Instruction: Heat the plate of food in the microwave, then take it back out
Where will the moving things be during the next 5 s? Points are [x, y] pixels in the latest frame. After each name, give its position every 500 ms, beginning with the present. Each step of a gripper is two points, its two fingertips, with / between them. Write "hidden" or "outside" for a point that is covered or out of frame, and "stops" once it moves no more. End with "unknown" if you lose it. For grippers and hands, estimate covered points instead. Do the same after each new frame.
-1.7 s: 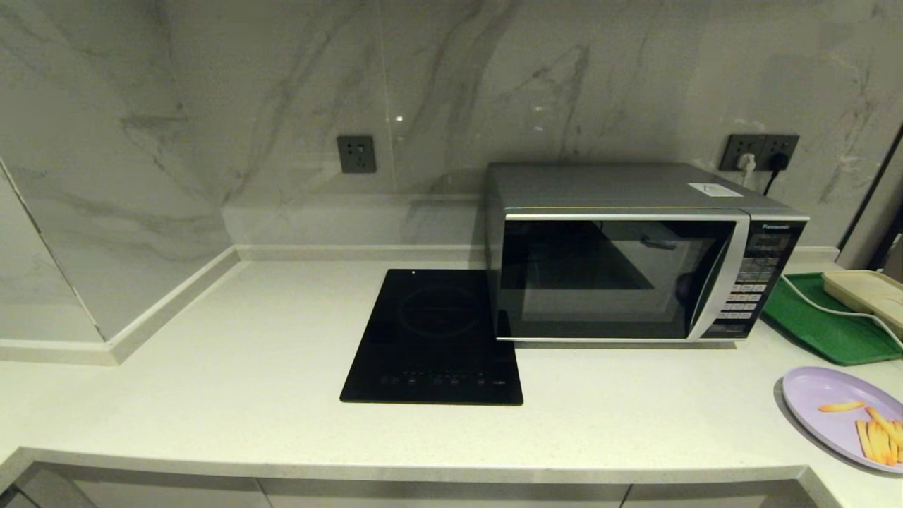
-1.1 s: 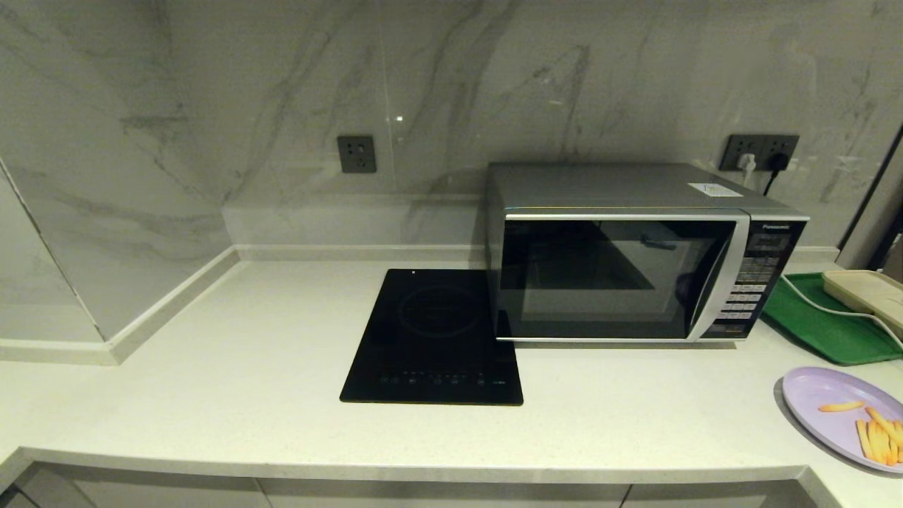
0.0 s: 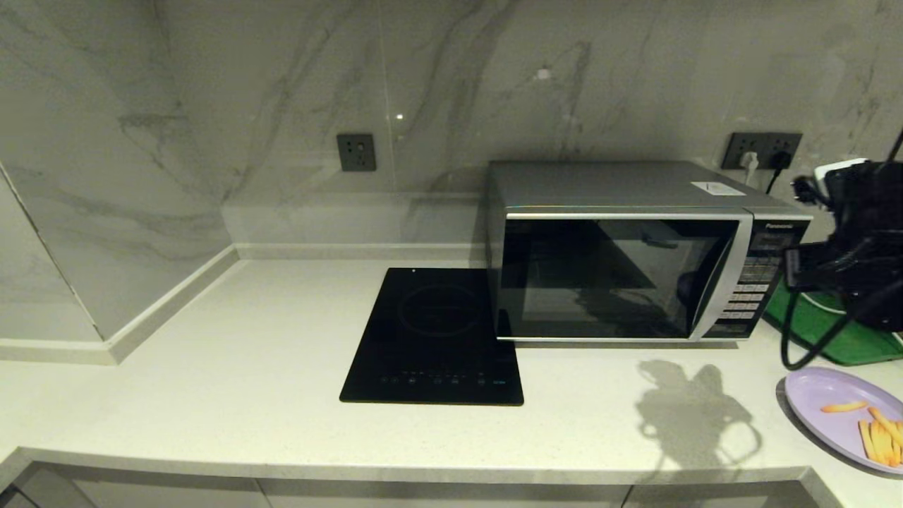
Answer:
robot's right gripper: [832, 240]/[835, 240] [737, 261]/[770, 257] [727, 270]/[788, 264] [706, 267]/[771, 268] [703, 269]/[769, 272] [715, 273]/[781, 278] [725, 269]/[792, 278] [732, 279]/[801, 292] [746, 289]/[820, 305] [709, 307]/[781, 316] [702, 280]/[744, 281]

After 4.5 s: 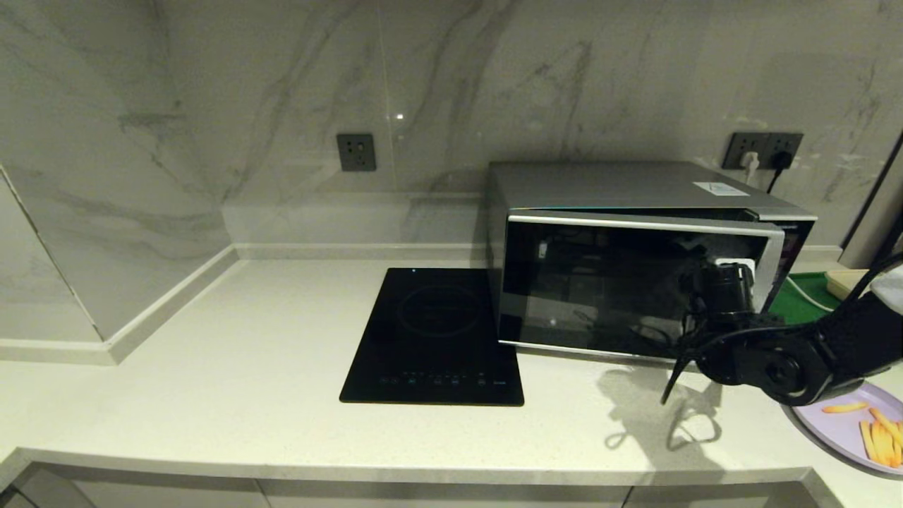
microwave door: [632, 288] [632, 288] [632, 288] [632, 288] [632, 288] [632, 288] [633, 289] [634, 289] [640, 300] [649, 316] [644, 344]
robot's right gripper: [705, 308]/[776, 316] [708, 276]/[747, 277] [813, 172]/[816, 173] [787, 105]/[789, 106] [738, 186]/[739, 188] [740, 196]/[742, 198] [742, 197]/[743, 199] [733, 201]/[734, 202] [734, 215]/[735, 216] [760, 243]/[761, 244] [804, 256]/[806, 257]

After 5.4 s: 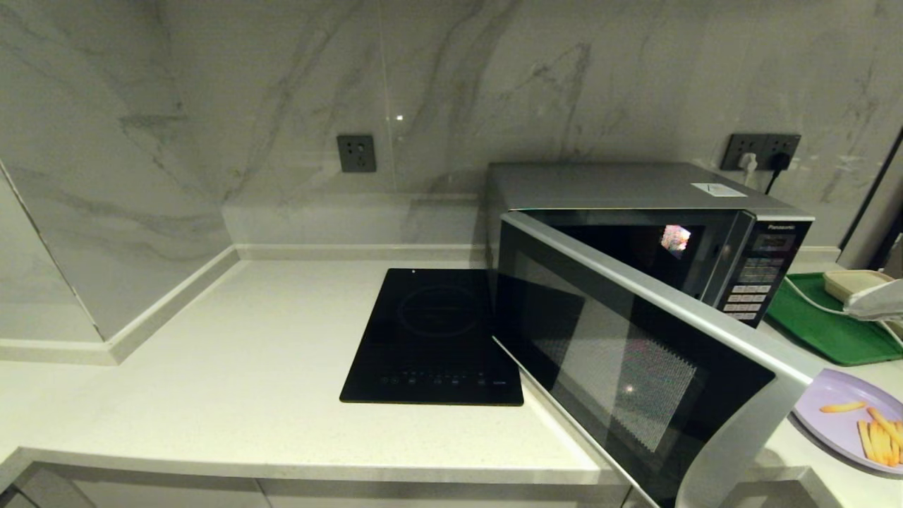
microwave door: [638, 370] [601, 386] [555, 392] [520, 394] [521, 395] [528, 395] stops
robot's right gripper: [850, 292]/[852, 293] outside outside outside outside outside outside outside outside outside outside

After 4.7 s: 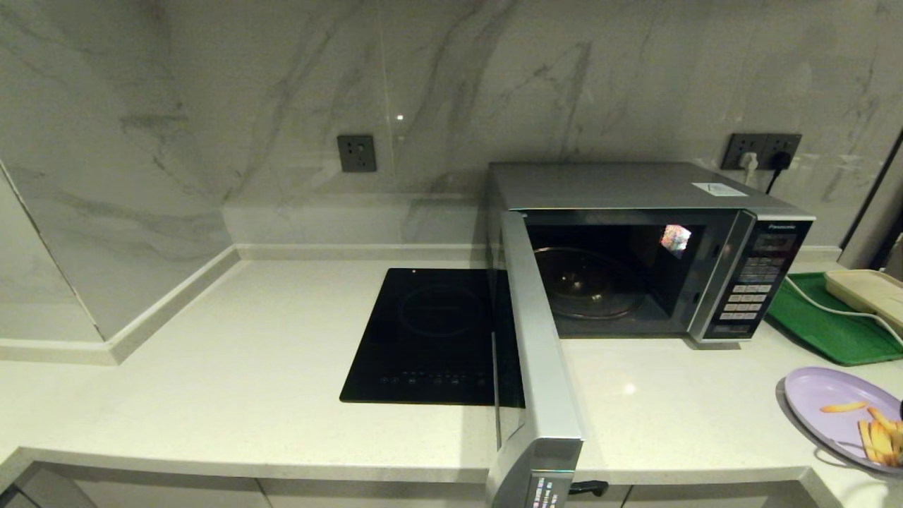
purple plate of fries: [858, 421] [858, 421] [868, 429] [876, 427] [865, 431] [832, 416] [765, 392] [699, 348] [643, 317] [619, 302] [604, 291]
robot's right gripper: outside outside outside outside outside outside [849, 428]/[851, 430] [765, 376]/[767, 378] [701, 344]/[703, 346] [664, 324]/[666, 325] [648, 309]/[649, 310]

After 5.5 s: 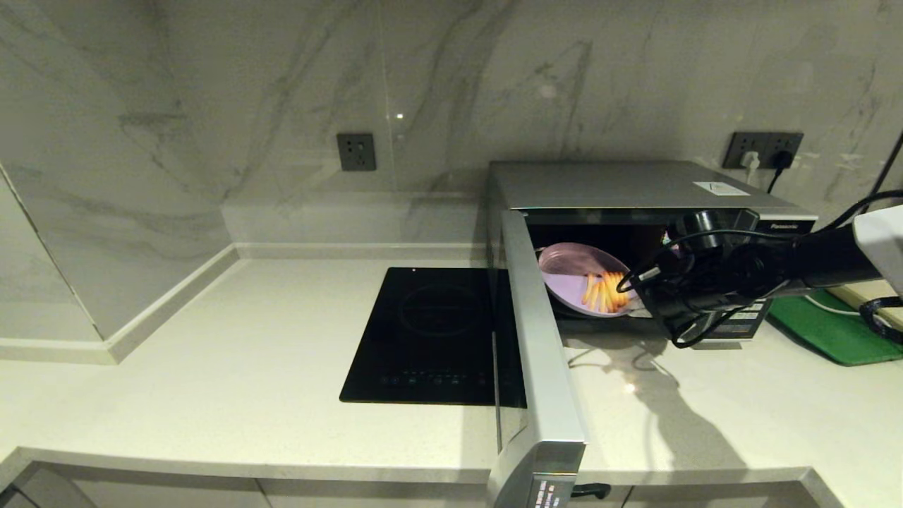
robot's right gripper: [634, 299]/[635, 300] [625, 290]/[626, 291] [619, 289]/[620, 290] [619, 291]/[620, 292] [621, 290]/[622, 292] [617, 283]/[627, 297] [613, 275]/[635, 304] [616, 258]/[642, 292] [628, 269]/[655, 301] [685, 291]/[687, 293] [732, 360]/[734, 361]

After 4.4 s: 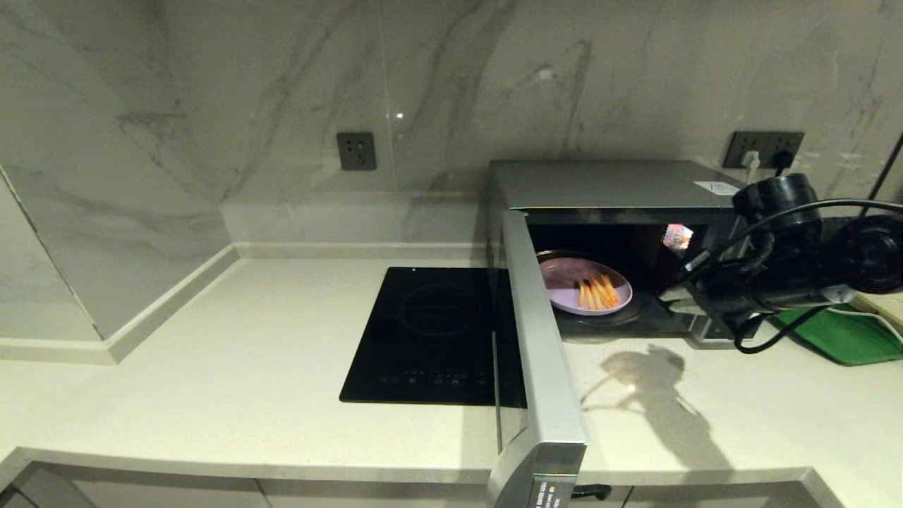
microwave door: [529, 395] [529, 395] [529, 395] [529, 395] [529, 395] [529, 395] [552, 394] [596, 385] [637, 368] [651, 336] [644, 311]
robot's right gripper: [671, 287]/[679, 296] [713, 338]/[715, 339] [820, 372]/[821, 372] [703, 295]/[705, 294] [526, 336]/[528, 335] [492, 372]/[495, 370] [525, 388]/[527, 387] [589, 355]/[591, 354] [675, 299]/[677, 299] [720, 284]/[722, 285] [763, 258]/[766, 258]

